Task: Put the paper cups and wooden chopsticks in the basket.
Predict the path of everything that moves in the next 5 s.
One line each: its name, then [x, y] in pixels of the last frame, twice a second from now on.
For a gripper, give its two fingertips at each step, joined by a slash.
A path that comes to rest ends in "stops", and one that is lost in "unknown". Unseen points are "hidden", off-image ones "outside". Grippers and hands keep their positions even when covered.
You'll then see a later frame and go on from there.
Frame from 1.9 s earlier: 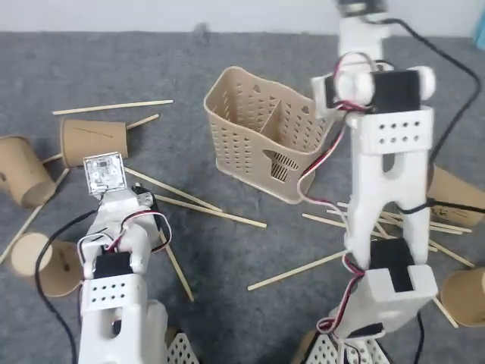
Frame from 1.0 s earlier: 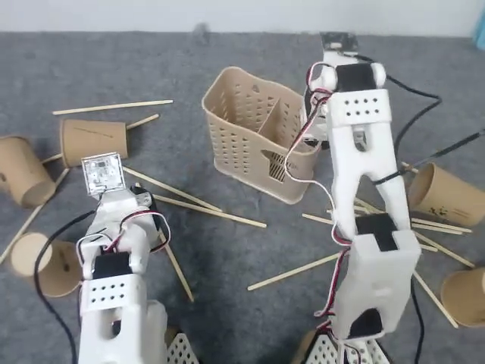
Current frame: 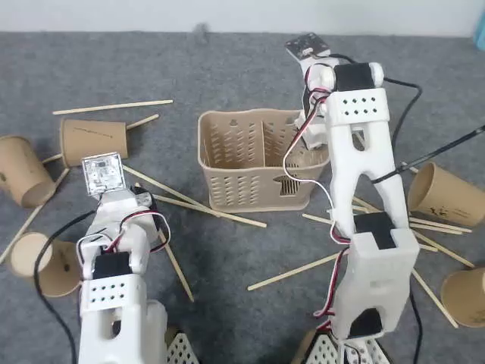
beige plastic basket: [263, 159] [281, 162] [299, 164] stops
brown paper cup: [470, 297] [470, 297] [470, 297] [470, 297] [470, 297] [470, 297] [471, 295] [459, 268] [438, 241] [428, 253] [417, 237]
right gripper: [326, 143]/[317, 146] [374, 154]/[362, 155] [422, 165]/[406, 164] [459, 205]/[446, 202] [467, 246]/[459, 242] [483, 284]/[483, 277] outside outside [478, 258]/[470, 250] [476, 279]/[468, 272] [455, 261]/[448, 254]

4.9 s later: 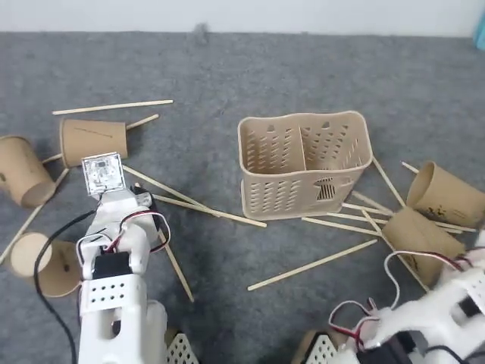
brown paper cup: [423, 244] [395, 208] [380, 178] [371, 155] [373, 157] [371, 158] [378, 153] [403, 126] [383, 93] [351, 108] [332, 135]
right gripper: [464, 268]/[456, 261] [422, 231]/[414, 225] [400, 197]/[391, 192] [393, 162]/[383, 158] [417, 150]/[399, 145] [405, 157]/[385, 152] [403, 155]/[394, 152] [432, 133]/[425, 129] [419, 111]/[410, 107] [386, 124]/[377, 122] [362, 140]/[354, 139]

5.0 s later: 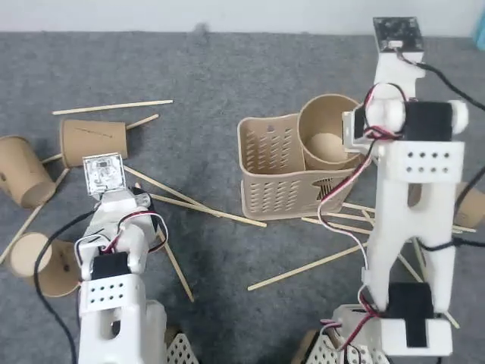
brown paper cup: [332, 135] [333, 147] stops
brown paper cup: [446, 196] [446, 196] [446, 196] [446, 196] [446, 195] [453, 194] [446, 202] [441, 207] [441, 207] [442, 207] [449, 207]
wooden chopstick: [408, 221] [408, 221] [408, 221] [408, 221] [408, 221] [408, 221] [402, 224] stops
right gripper: [362, 140]/[354, 139] [373, 141]/[352, 143] [479, 191]/[464, 185] [483, 216]/[483, 207] [483, 214]/[476, 203] [481, 209]/[466, 197] outside outside outside [427, 221]/[413, 220] [430, 219]/[418, 218]

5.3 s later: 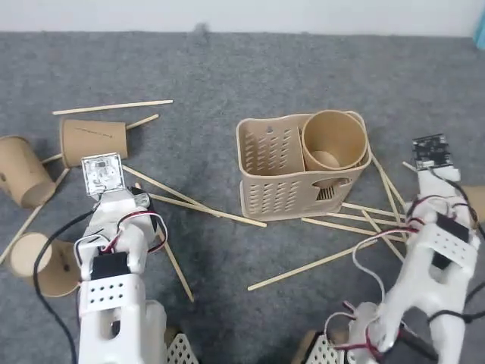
brown paper cup: [453, 207] hidden [483, 201] [482, 199] [482, 200] [480, 200] hidden hidden [418, 82] [350, 104] [343, 118]
right gripper: [432, 218]/[421, 218] [482, 214]/[473, 212] outside outside outside outside outside outside [452, 108]/[444, 104] [387, 125]/[378, 122] [389, 132]/[375, 129]

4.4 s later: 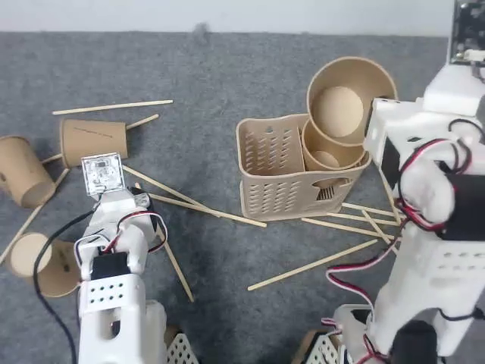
brown paper cup: [351, 102] [345, 115] [338, 129] [333, 140] stops
brown paper cup: [48, 265] [48, 265] [48, 265] [48, 265] [48, 265] [50, 264] [55, 262] [70, 254] [117, 231] [123, 228] [135, 229]
wooden chopstick: [164, 242] [164, 242] [164, 242] [164, 242] [164, 242] [164, 242] [164, 242] [164, 242] [165, 242] [168, 242] [175, 240]
left gripper: [126, 237]/[135, 235] [126, 237]/[135, 235] [126, 237]/[135, 235] [125, 237]/[134, 235] [88, 239]/[97, 236] [46, 250]/[55, 245] [40, 248]/[50, 242] [64, 233]/[73, 229] [110, 214]/[120, 214] [82, 200]/[93, 198] [94, 209]/[108, 204]
right gripper: [387, 124]/[379, 121] [389, 130]/[376, 128] [390, 137]/[372, 135] [398, 156]/[378, 155] [395, 220]/[384, 220] [385, 245]/[375, 246] stops

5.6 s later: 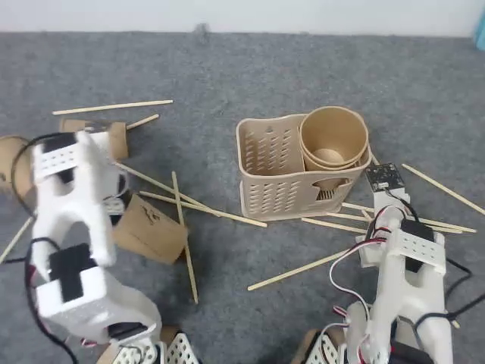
brown paper cup: [150, 231] [164, 239] [172, 237] [176, 231] [157, 236] [122, 254] [121, 255] [132, 249] [158, 234] [172, 225] [177, 221]
left gripper: [108, 220]/[125, 212] [144, 218]/[153, 217] [166, 218]/[174, 218] [169, 209]/[179, 211] [156, 206]/[169, 210] [124, 231]/[137, 232] [73, 253]/[85, 247] [73, 256]/[84, 248] [118, 240]/[128, 235] [148, 230]/[159, 228] [161, 226]/[175, 227]

